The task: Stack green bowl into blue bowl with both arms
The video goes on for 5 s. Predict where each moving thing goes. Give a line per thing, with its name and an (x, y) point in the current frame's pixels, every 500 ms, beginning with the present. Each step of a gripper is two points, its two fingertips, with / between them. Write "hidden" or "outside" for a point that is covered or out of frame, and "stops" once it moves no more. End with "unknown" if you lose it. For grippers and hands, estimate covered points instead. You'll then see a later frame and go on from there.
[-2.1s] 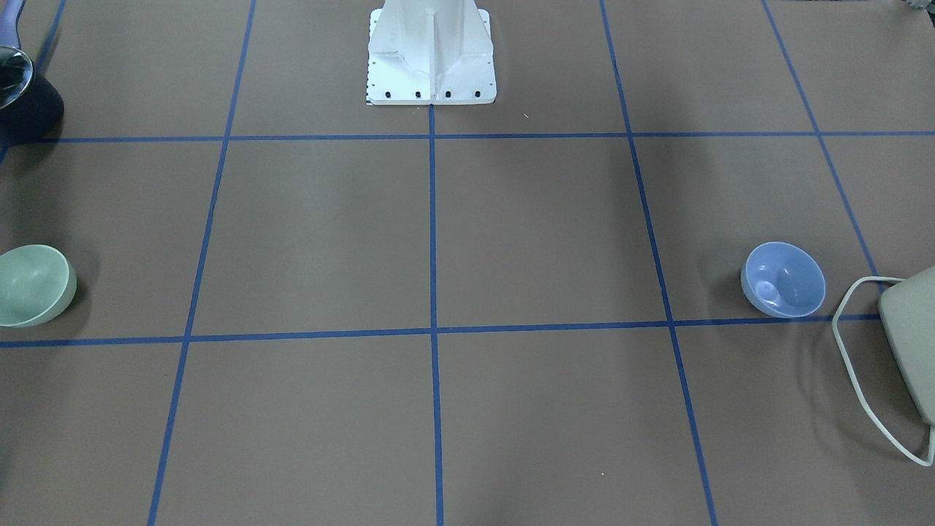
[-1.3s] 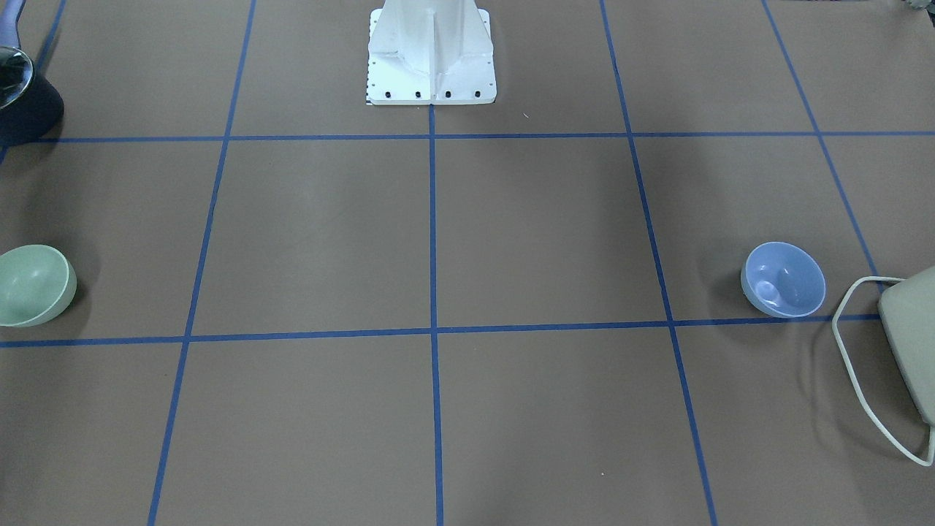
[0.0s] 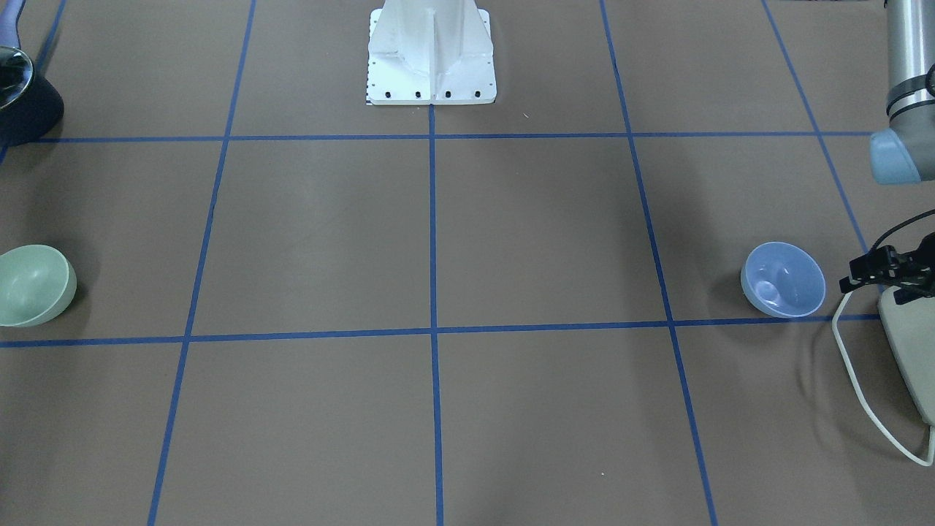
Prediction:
blue bowl: (783, 281) (783, 281) (783, 281) (783, 281) (780, 283) (759, 285) (707, 281) (612, 263) (532, 244) (468, 230) (461, 231)
robot's left gripper: (893, 300)/(843, 288) (867, 311)/(814, 298) (855, 306)/(803, 293) (842, 301)/(799, 290) (816, 298)/(802, 294) (803, 298)/(800, 297) (756, 293)/(753, 292) (632, 266)/(629, 265) (546, 242)/(543, 242) (504, 230)/(501, 229) (496, 233)/(493, 233)
robot's right gripper: outside outside outside outside outside outside outside (8, 306)/outside (45, 308)/outside (65, 299)/(2, 302) (80, 289)/(20, 292)

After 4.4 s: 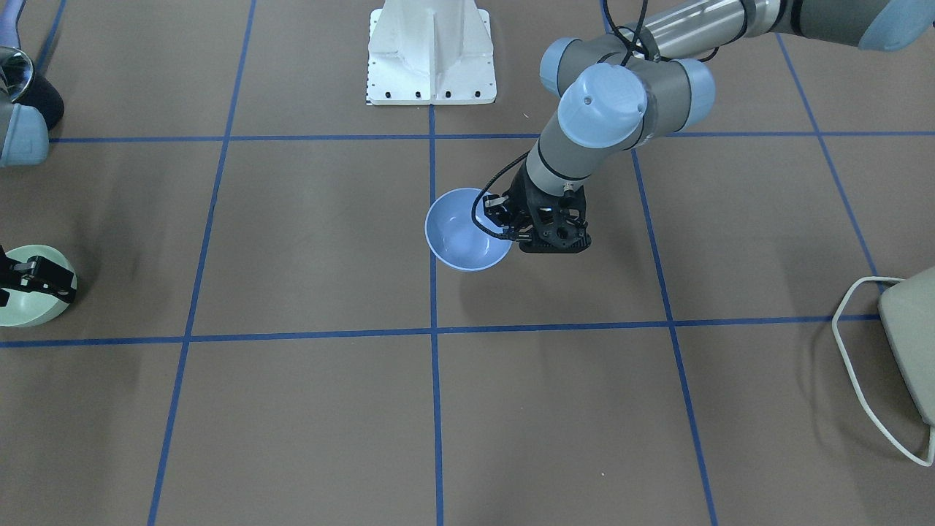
blue bowl: (469, 229) (463, 231) (456, 232) (452, 230) (449, 231) (444, 232) stops
green bowl: (32, 286) (32, 286) (32, 286) (36, 290) (42, 291) (48, 288) (54, 285) (102, 274) (197, 253) (285, 234) (362, 217)
robot's left gripper: (509, 231)/(507, 231) (496, 232)/(494, 232) (495, 233)/(492, 233) (493, 231)/(490, 231) (488, 232)/(485, 232) (479, 235)/(476, 235) (474, 233)/(471, 233) (495, 229)/(457, 226) (598, 234)/(548, 223) (716, 243)/(666, 228) (745, 233)/(697, 216)
robot's right gripper: (58, 300)/outside (78, 290)/(18, 293) (88, 290)/(35, 294) (75, 294)/(63, 295) (75, 296)/(71, 297) (78, 288)/(75, 288) (87, 283)/(83, 283) (109, 284)/(105, 284) (223, 265)/(220, 264) (339, 235)/(336, 234) (407, 221)/(404, 221)

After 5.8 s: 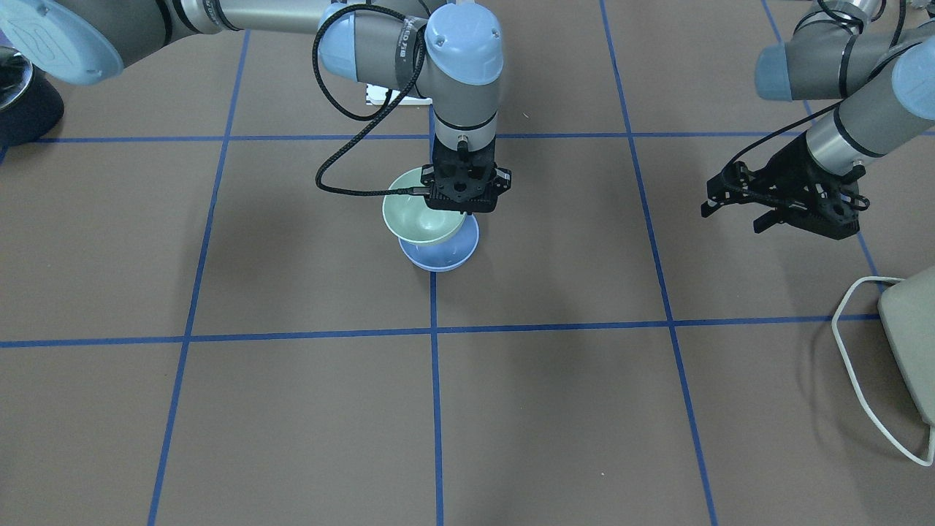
green bowl: (425, 206) (425, 211) (425, 215) (426, 220) (431, 228) (436, 235) stops
robot's left gripper: (752, 228)/(703, 213) (755, 226)/(707, 211) (756, 226)/(708, 211) (756, 226)/(708, 210) (757, 225)/(709, 210) (757, 225)/(709, 210) (757, 226)/(709, 210) (756, 226)/(709, 211) (756, 226)/(709, 210) (770, 222)/(723, 205) (878, 223)/(826, 203)
robot's right gripper: (464, 212)/(461, 212) (464, 217)/(462, 217) (463, 220)/(461, 220) (464, 224)/(461, 224) (474, 225)/(471, 225) (477, 238)/(474, 238) (481, 241)/(479, 241) (499, 238)/(464, 238) (507, 233)/(450, 234) (438, 232)/(370, 234) (137, 278)/(51, 289)

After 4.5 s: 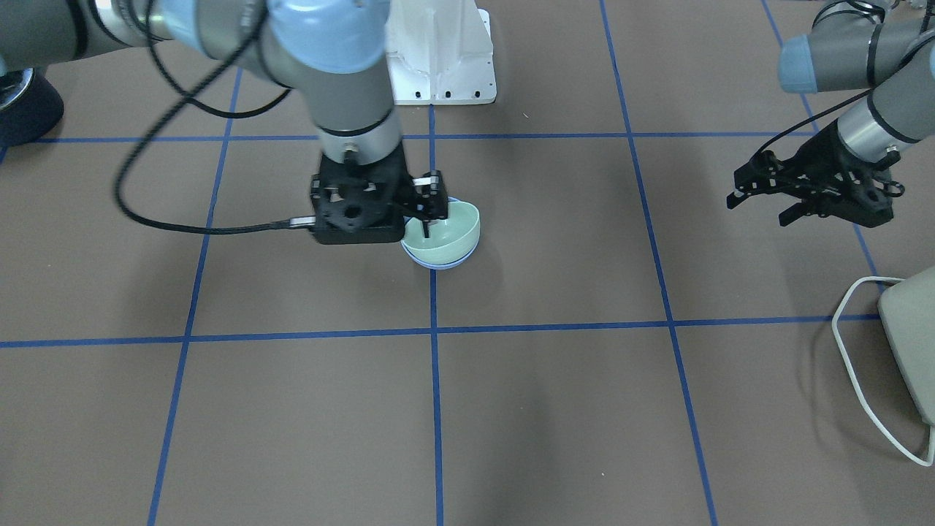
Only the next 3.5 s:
robot's left gripper: (777, 222)/(729, 205) (887, 223)/(835, 203) outside outside stops
robot's right gripper: (419, 235)/(350, 237) (111, 282)/(23, 293) outside outside outside outside outside outside

